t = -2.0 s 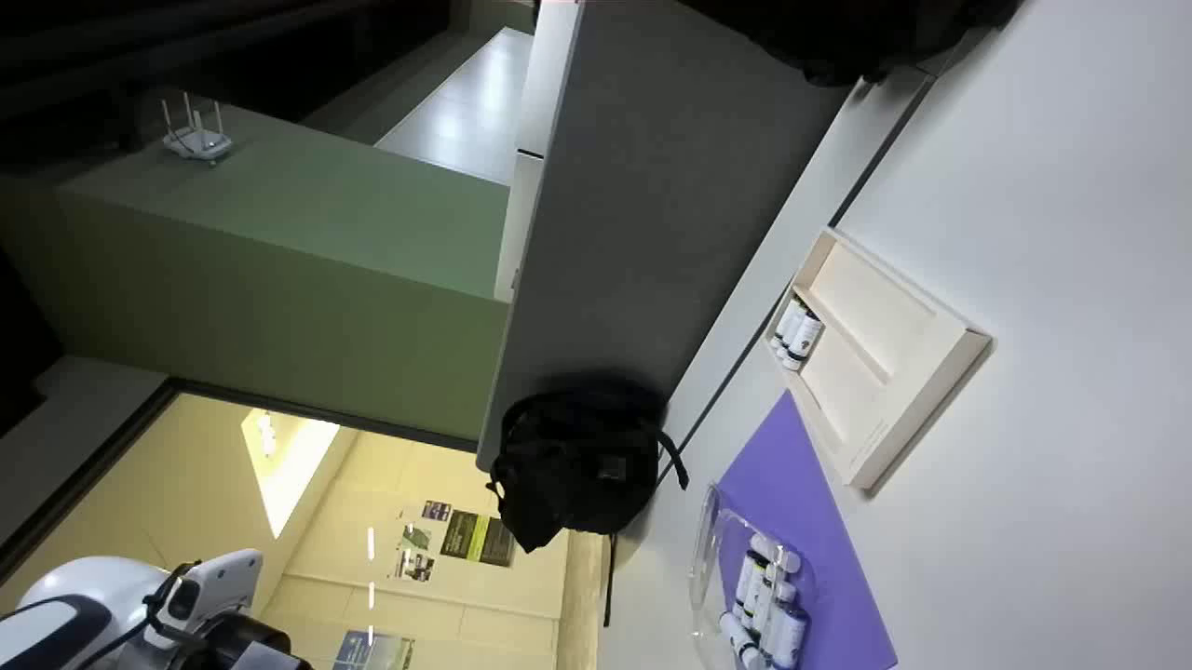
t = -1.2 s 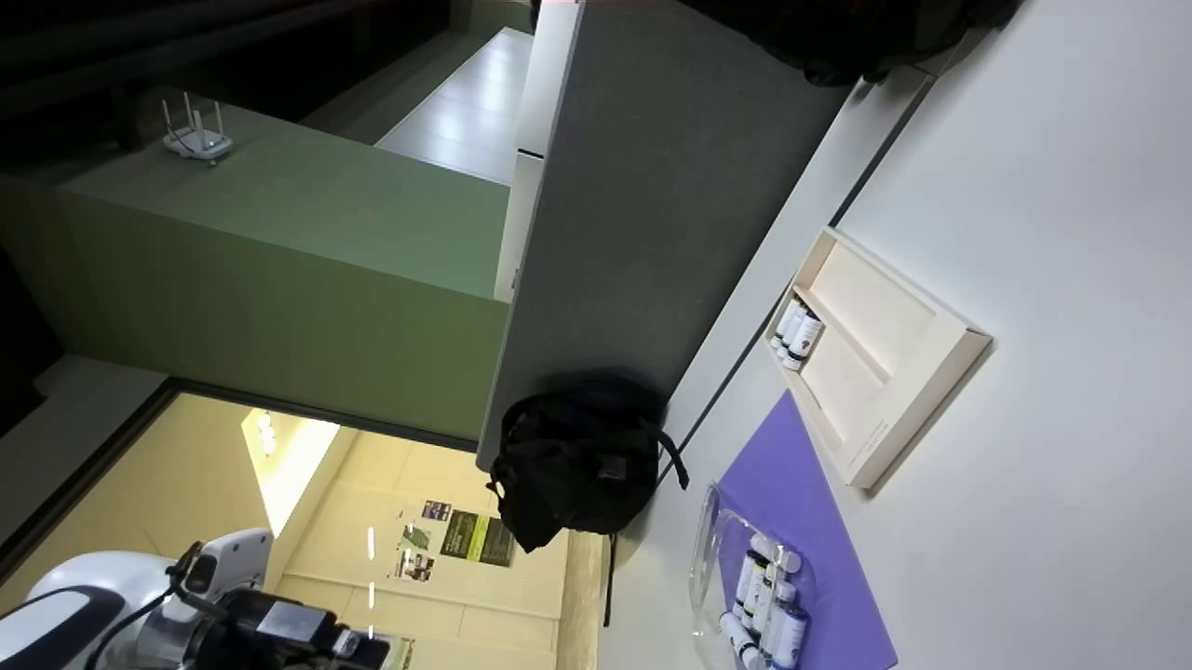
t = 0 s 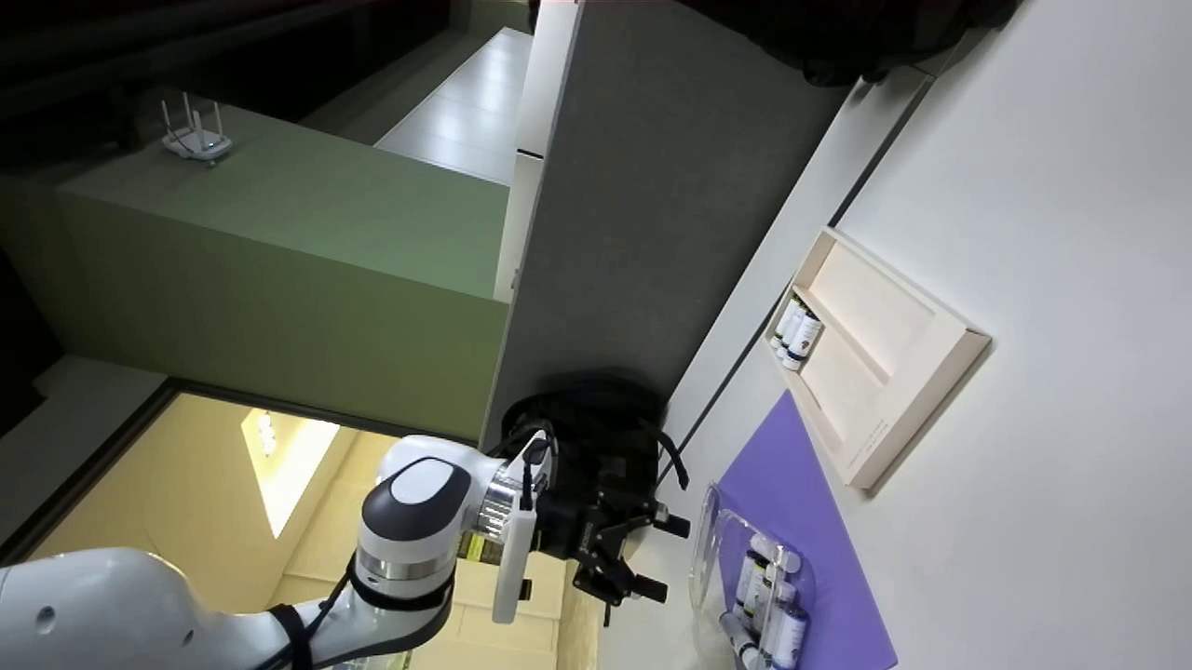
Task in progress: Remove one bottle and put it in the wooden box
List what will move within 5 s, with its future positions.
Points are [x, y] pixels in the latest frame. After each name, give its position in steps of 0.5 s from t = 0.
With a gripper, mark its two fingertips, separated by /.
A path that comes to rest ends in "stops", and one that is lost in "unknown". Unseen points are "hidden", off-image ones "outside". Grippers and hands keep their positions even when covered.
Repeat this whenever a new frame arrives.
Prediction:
small white bottle with dark band: [741, 640] [741, 640] [741, 640] [741, 640] [741, 640] [742, 640] [744, 635] [746, 619] [739, 576] [733, 517] [736, 486]
white bottle with yellow band: [752, 581] [752, 581] [752, 581] [752, 581] [752, 581] [752, 580] [752, 574] [753, 562] stops
gripper: [687, 531]/[666, 591] [698, 534]/[677, 595] [724, 548]/[701, 611] [742, 568]/[716, 633] [755, 573]/[730, 640] [753, 579]/[724, 645] [753, 588]/[732, 636] [746, 600]/[735, 624] [734, 549]/[724, 572] [725, 495]/[716, 516] [734, 464]/[724, 482]

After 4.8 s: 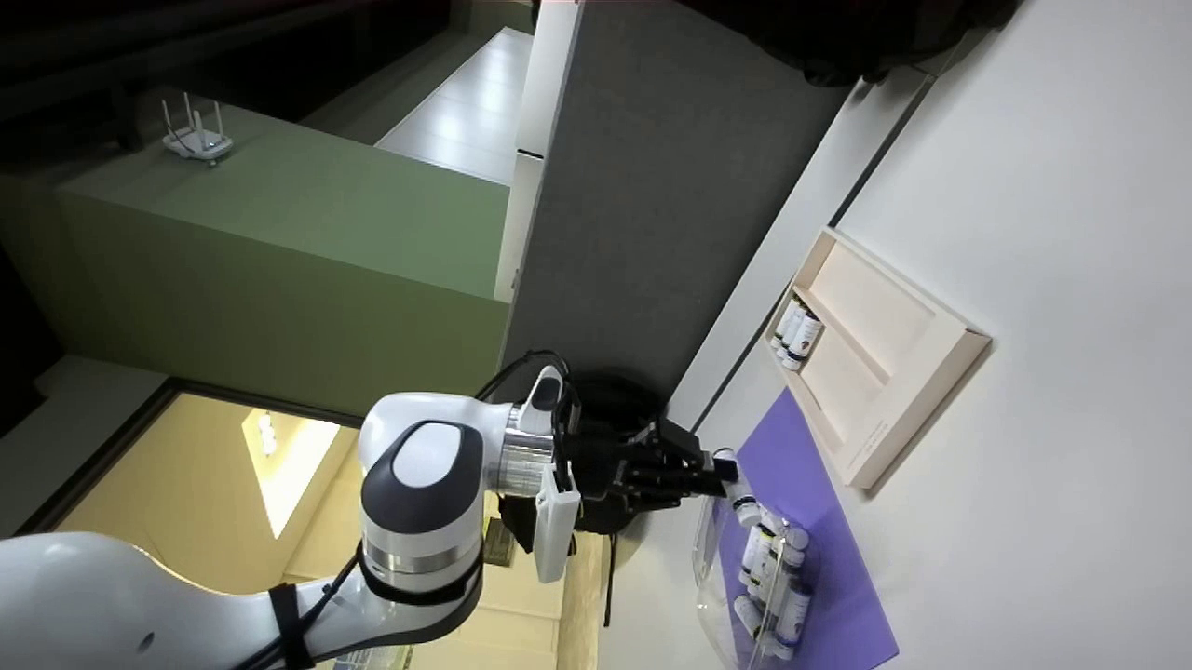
small white bottle with dark band: [736, 488] [736, 484] [737, 460] [738, 433] [738, 413] [739, 393] [739, 372] [745, 361] [771, 356] [786, 363] [796, 365]
gripper: [733, 468]/[723, 486] [734, 466]/[723, 484] [750, 435]/[729, 443] [747, 419]/[722, 424] [739, 411]/[711, 409] [756, 371]/[724, 360] [762, 365]/[731, 355] [768, 358]/[739, 343] [798, 356]/[773, 339] [815, 373]/[793, 354] [818, 373]/[799, 353]

